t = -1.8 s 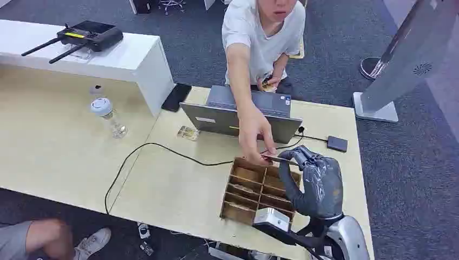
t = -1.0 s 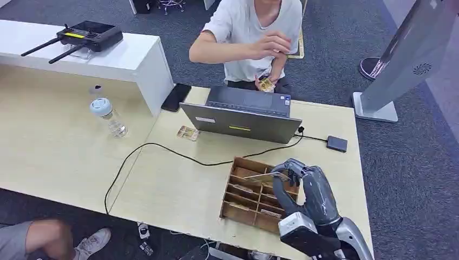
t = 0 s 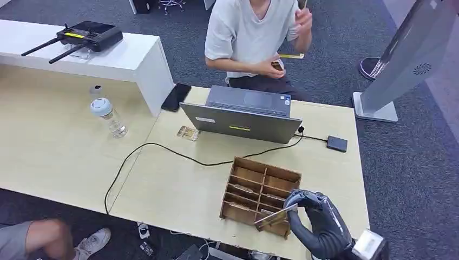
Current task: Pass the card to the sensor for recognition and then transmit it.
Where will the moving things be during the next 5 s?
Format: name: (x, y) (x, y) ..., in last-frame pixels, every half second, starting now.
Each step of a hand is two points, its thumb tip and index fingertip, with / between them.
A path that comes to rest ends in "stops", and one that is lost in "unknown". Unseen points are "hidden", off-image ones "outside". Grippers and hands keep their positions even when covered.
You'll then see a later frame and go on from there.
yellow printed card: (276, 217) (286, 226) (295, 232) (303, 238) (308, 236) (314, 235) (322, 235) (330, 235) (332, 233) (331, 231) (327, 230)
gray robot hand: (291, 210)/(286, 205) (301, 220)/(296, 214) (308, 227)/(304, 221) (315, 233)/(311, 227) (320, 232)/(316, 226) (324, 231)/(321, 226) (331, 232)/(329, 226) (339, 232)/(337, 226) (341, 231)/(340, 225) (341, 230)/(340, 223) (337, 228)/(337, 222)
human hand on the left: (280, 56)/(285, 71) (281, 62)/(288, 73) (282, 63)/(288, 74) (282, 63)/(288, 75) (282, 64)/(287, 75) (282, 64)/(287, 76) (281, 65)/(286, 76) (281, 66)/(286, 77) (278, 68)/(285, 78) (275, 69)/(285, 78) (275, 71)/(284, 79)
human hand on the right: (297, 14)/(305, 9) outside outside outside outside outside outside outside outside (262, 68)/(262, 76) (265, 69)/(265, 76)

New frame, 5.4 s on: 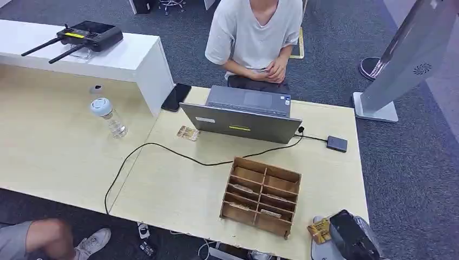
yellow printed card: (325, 229) (329, 230) (334, 231) (337, 233) (339, 237) (336, 238) (335, 238) (334, 238) (334, 238) (333, 237) (330, 235)
gray robot hand: (334, 228)/(334, 221) (339, 229)/(339, 222) (344, 229)/(343, 223) (347, 231)/(346, 225) (348, 234)/(347, 228) (345, 234)/(345, 228) (345, 234)/(344, 228) (344, 234)/(343, 228) (343, 234)/(342, 228) (342, 234)/(341, 227) (340, 231)/(339, 224)
human hand on the left: (273, 73)/(282, 80) (273, 74)/(282, 81) (273, 76)/(282, 82) (273, 77)/(280, 85) (273, 78)/(277, 88) stops
human hand on the right: (267, 68)/(267, 76) (271, 68)/(268, 75) (275, 67)/(270, 74) (278, 70)/(272, 78) (280, 80)/(275, 90) (280, 80)/(274, 89) (278, 77)/(272, 87) stops

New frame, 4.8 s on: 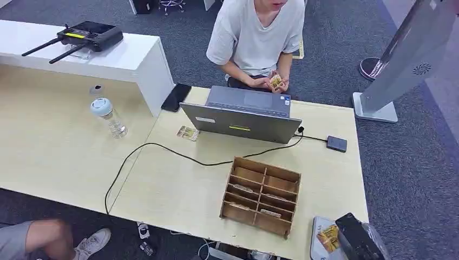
yellow printed card: (332, 237) (327, 231) (322, 224) (312, 201) (300, 168) (292, 141) (279, 131) (270, 129) (257, 66) (276, 74) (282, 73)
gray robot hand: (341, 233)/(341, 227) (337, 227)/(336, 220) (333, 220)/(330, 213) (325, 197)/(321, 190) (314, 166)/(311, 158) (305, 138)/(303, 130) (290, 127)/(289, 120) (278, 134)/(280, 114) (270, 142)/(282, 97) (293, 152)/(292, 102) (306, 186)/(294, 125)
human hand on the left: (270, 78)/(275, 88) (271, 77)/(276, 87) (272, 76)/(276, 86) (271, 75)/(275, 84) (270, 74)/(273, 84) (269, 75)/(271, 85) (268, 77)/(271, 87) (266, 78)/(270, 87) (266, 79)/(271, 86) (272, 76)/(277, 82) (278, 72)/(283, 79)
human hand on the right: (277, 75)/(272, 88) (275, 74)/(270, 86) (274, 74)/(268, 84) (283, 62)/(276, 73) (288, 70)/(285, 82) (278, 118)/(286, 130) (271, 126)/(259, 143) (265, 121)/(249, 137) (257, 54)/(245, 74) (276, 66)/(280, 81) (279, 66)/(285, 81)

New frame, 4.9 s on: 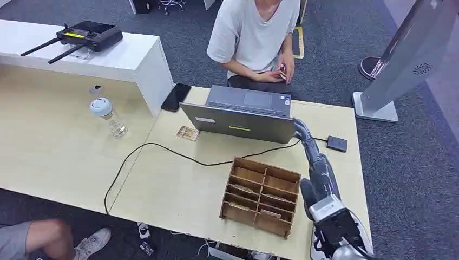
yellow printed card: (283, 73) (280, 73) (279, 71) (280, 85) (285, 88) stops
gray robot hand: (305, 181)/(293, 120) (312, 208)/(298, 146) (287, 214)/(305, 152) (277, 209)/(310, 155) (277, 207)/(304, 159) (271, 209)/(287, 164) (264, 211)/(275, 170) (266, 212)/(272, 175) (273, 210)/(277, 177) (276, 208)/(279, 178) (277, 206)/(280, 181)
human hand on the right: (280, 66)/(285, 81) (278, 66)/(284, 80) (280, 66)/(278, 80) (282, 79)/(275, 87) (282, 83)/(276, 89) (281, 83)/(273, 89) (281, 82)/(276, 89) (282, 81)/(277, 90) (282, 83)/(272, 89) (282, 81)/(275, 89) (283, 81)/(277, 90)

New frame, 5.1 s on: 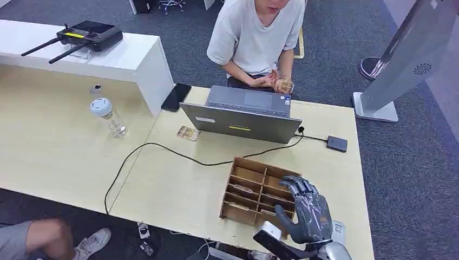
yellow printed card: (275, 200) (275, 200) (275, 200) (275, 200) (274, 200) (275, 196) (279, 186) (284, 166) (294, 142) (289, 119) (281, 111)
gray robot hand: (278, 206)/(280, 182) (278, 208)/(281, 181) (278, 210)/(281, 183) (279, 209)/(279, 188) (281, 206)/(281, 194) (283, 200)/(283, 194) (287, 191)/(286, 186) (294, 176)/(292, 171) (307, 156)/(304, 151) (301, 131)/(299, 125) (288, 119)/(287, 112)
human hand on the left: (275, 73)/(278, 80) (275, 73)/(277, 80) (274, 73)/(277, 80) (275, 73)/(278, 80) (275, 73)/(278, 80) (275, 73)/(278, 80) (275, 73)/(278, 80) (272, 70)/(276, 79) (271, 62)/(274, 75) (276, 68)/(275, 94) (278, 91)/(273, 110)

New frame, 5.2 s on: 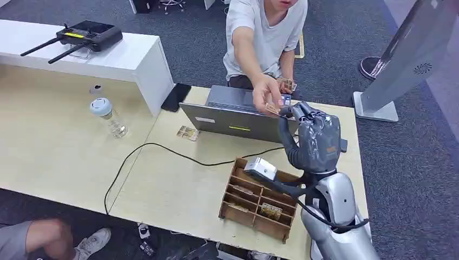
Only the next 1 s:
yellow printed card: (277, 112) (267, 105) (273, 75)
gray robot hand: (283, 119)/(281, 111) (275, 126)/(281, 97) (259, 139)/(290, 87)
human hand on the left: (278, 104)/(271, 113) (268, 99)/(263, 107) (286, 62)/(280, 71)
human hand on the right: (284, 79)/(280, 88) (282, 79)/(275, 88) (278, 78)/(270, 85)

